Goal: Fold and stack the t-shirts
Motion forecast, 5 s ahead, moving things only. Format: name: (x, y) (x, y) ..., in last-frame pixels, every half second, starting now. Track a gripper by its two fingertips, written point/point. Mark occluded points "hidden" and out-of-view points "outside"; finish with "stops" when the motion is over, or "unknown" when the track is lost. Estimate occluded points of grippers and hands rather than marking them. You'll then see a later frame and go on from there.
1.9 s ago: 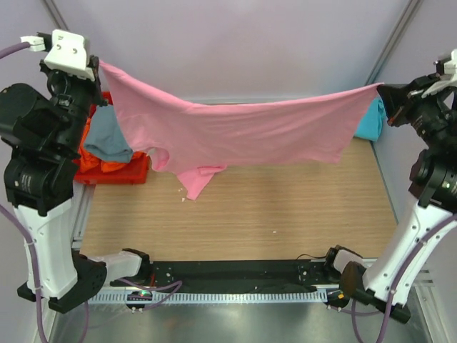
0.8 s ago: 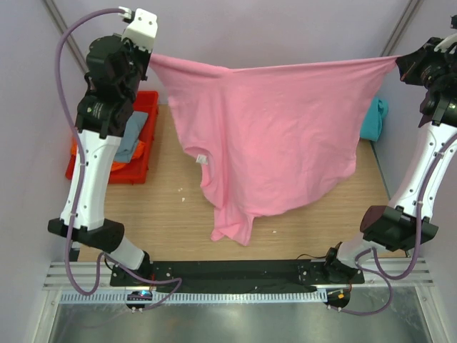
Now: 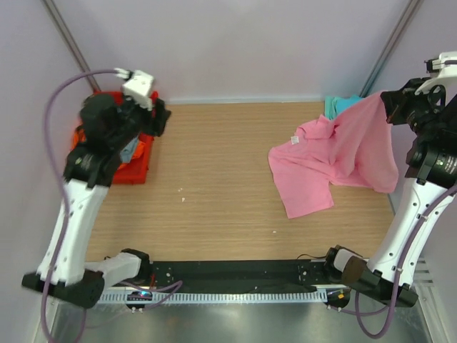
pink t-shirt: (337, 156) (323, 166) (321, 169) (321, 170) (322, 170) (293, 177) (278, 187) (275, 190) stops
robot's left gripper: (156, 103)/(172, 111) (243, 147)/(251, 152) (262, 167)/(270, 169) (263, 159)/(271, 161) (278, 160)/(279, 161) (250, 175)/(251, 175) (225, 190)/(234, 193) (217, 152)/(225, 156) (217, 161)/(224, 164) (226, 173)/(232, 177) (223, 173)/(229, 176)
robot's right gripper: (385, 93)/(385, 93) (370, 116)/(370, 116) (363, 132)/(363, 132) (361, 138)/(361, 138) (358, 144)/(358, 144) (359, 141)/(359, 141) (351, 138)/(351, 138) (349, 139)/(349, 139) (347, 143)/(347, 143) stops

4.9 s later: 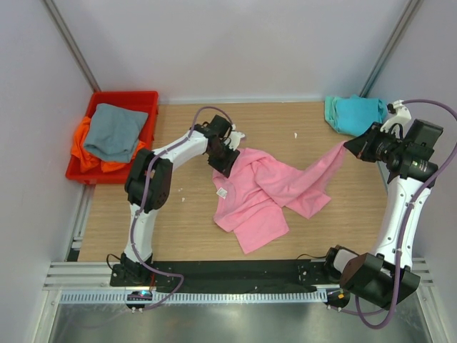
pink t-shirt: (274, 191) (274, 191) (274, 190) (263, 172) (249, 159) (254, 153) (265, 153) (232, 143) (223, 163) (253, 192) (241, 198)
robot's left gripper: (223, 173)/(229, 176) (225, 175)/(227, 176) (224, 162)/(224, 162) (190, 117)/(190, 117) (166, 97)/(166, 97) (149, 64)/(149, 64) (133, 72)/(133, 72) (110, 70)/(110, 70) (14, 69)/(15, 69) (137, 63)/(137, 64) (180, 106)/(180, 106)
robot's right gripper: (346, 144)/(346, 144) (346, 144)/(346, 144) (351, 137)/(351, 137) (353, 117)/(353, 117) (372, 95)/(372, 95) (388, 85)/(388, 85) (403, 83)/(403, 83) (402, 95)/(402, 95) (443, 107)/(443, 107) (390, 98)/(390, 98) (329, 155)/(329, 155)

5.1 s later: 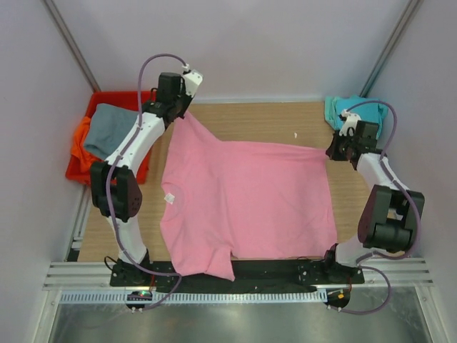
pink t-shirt: (240, 198) (240, 189) (241, 182) (243, 178) (246, 174) (246, 178) (246, 183) (246, 186) stops
robot's left gripper: (180, 105)/(180, 105) (182, 89)/(182, 89) (187, 93)/(187, 93) (186, 89)/(186, 89) (184, 101)/(184, 102) (179, 120)/(179, 120) (175, 128)/(175, 128) (171, 138)/(171, 138) (170, 152)/(170, 152) (168, 169)/(168, 169) (167, 173)/(167, 173)
robot's right gripper: (328, 152)/(328, 152) (320, 133)/(320, 133) (319, 121)/(319, 121) (320, 116)/(320, 116) (319, 126)/(319, 126) (324, 125)/(324, 125) (323, 140)/(323, 140) (324, 144)/(324, 144) (322, 154)/(322, 154) (322, 158)/(322, 158) (325, 165)/(325, 165)

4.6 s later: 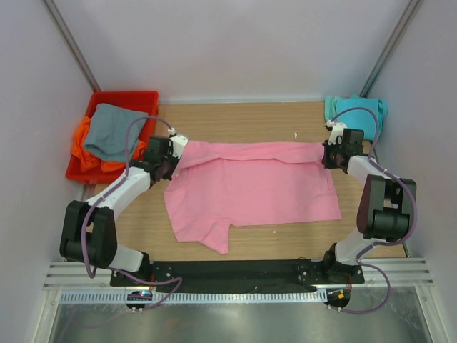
pink t-shirt: (246, 188) (246, 189) (246, 189) (246, 189) (246, 189) (246, 189) (246, 189) (246, 189) (246, 189) (248, 178) (245, 161)
robot's left gripper: (168, 170)/(168, 170) (167, 174)/(167, 175) (155, 162)/(168, 168) (174, 152)/(186, 158) (191, 156)/(200, 159) (196, 158)/(203, 160) (200, 165)/(200, 165) (204, 183)/(210, 187) (197, 170)/(204, 172) (197, 160)/(204, 161) (195, 140)/(203, 141)
robot's right gripper: (324, 162)/(324, 162) (325, 166)/(325, 166) (322, 162)/(331, 161) (312, 154)/(319, 155) (310, 154)/(317, 155) (310, 155)/(317, 155) (310, 155)/(317, 155) (311, 154)/(317, 155) (311, 154)/(318, 155) (313, 144)/(320, 145) (310, 134)/(316, 135)

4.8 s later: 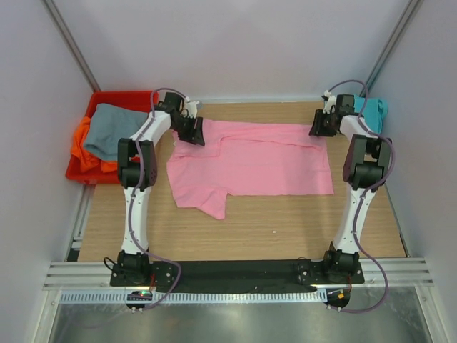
robot's left gripper: (197, 143)/(204, 144) (184, 122)/(198, 125) (185, 173)/(201, 171) (175, 188)/(189, 185) (167, 205)/(179, 205) (170, 208)/(180, 207) (181, 206)/(183, 205) (186, 177)/(186, 177) (196, 171)/(203, 170) (181, 166)/(188, 167) (179, 173)/(186, 173)
robot's right gripper: (310, 135)/(317, 135) (320, 126)/(329, 126) (314, 174)/(323, 172) (315, 170)/(325, 167) (314, 175)/(322, 172) (310, 179)/(318, 176) (309, 182)/(316, 179) stops

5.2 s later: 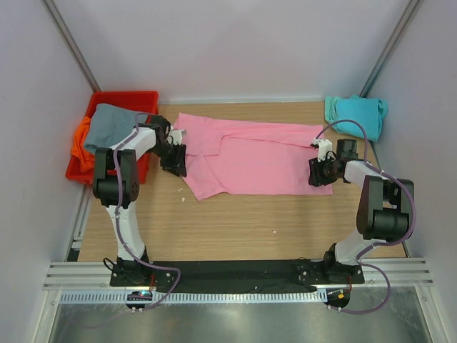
pink t-shirt: (248, 156) (248, 156) (248, 156) (248, 156) (248, 156) (248, 156) (248, 156) (248, 156) (249, 156) (251, 153) (250, 146)
robot's left gripper: (180, 175)/(186, 175) (184, 177)/(187, 176) (187, 179)/(187, 179) (189, 179)/(189, 178) (190, 177)/(190, 177) (190, 178)/(190, 178) (190, 178)/(190, 178) (190, 178)/(190, 178) (189, 176)/(190, 176) (189, 164)/(189, 164) (190, 143)/(190, 143)
robot's right gripper: (309, 182)/(316, 180) (309, 182)/(316, 180) (315, 182)/(323, 180) (333, 180)/(341, 181) (330, 190)/(337, 192) (328, 194)/(335, 196) (329, 194)/(333, 196) (328, 192)/(331, 194) (332, 188)/(332, 188) (336, 176)/(336, 176) (337, 168)/(337, 168)

